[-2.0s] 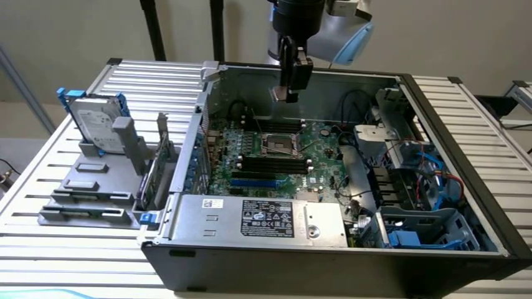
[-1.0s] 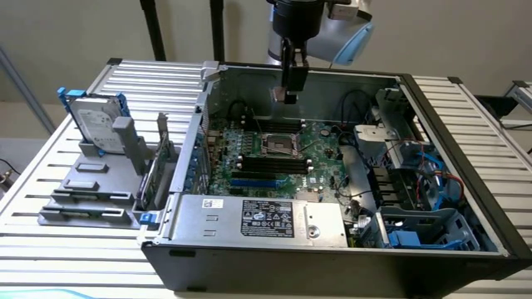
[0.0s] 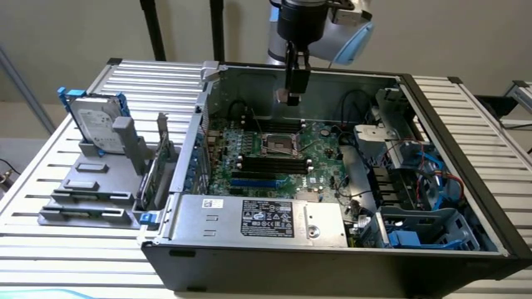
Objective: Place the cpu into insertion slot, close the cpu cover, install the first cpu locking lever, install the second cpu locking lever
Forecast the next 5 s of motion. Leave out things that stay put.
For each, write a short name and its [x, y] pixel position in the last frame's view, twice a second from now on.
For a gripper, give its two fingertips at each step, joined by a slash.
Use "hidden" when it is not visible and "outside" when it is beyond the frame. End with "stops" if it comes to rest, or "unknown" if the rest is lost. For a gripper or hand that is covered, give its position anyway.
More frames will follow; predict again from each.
silver cpu chip: [286, 96] [287, 98] [287, 101] [286, 104] [286, 107] [285, 110] [284, 114] [284, 117] [283, 121] [283, 124] [282, 127]
gripper: [292, 106]/[290, 93] [291, 109]/[290, 96] [291, 113]/[290, 100] [291, 116]/[289, 102] [290, 118]/[288, 104] [290, 121]/[288, 107] [289, 124]/[287, 111] [288, 128]/[286, 114] [287, 131]/[285, 118] [286, 135]/[285, 121] [286, 138]/[284, 125]

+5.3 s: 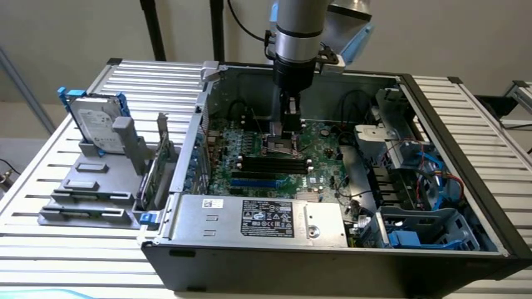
silver cpu chip: [282, 129] [281, 132] [281, 135] [280, 138] [280, 140] stops
gripper: [286, 140]/[284, 127] [285, 143]/[284, 130] [285, 146]/[283, 133] [285, 149]/[283, 136] [284, 151]/[283, 138] stops

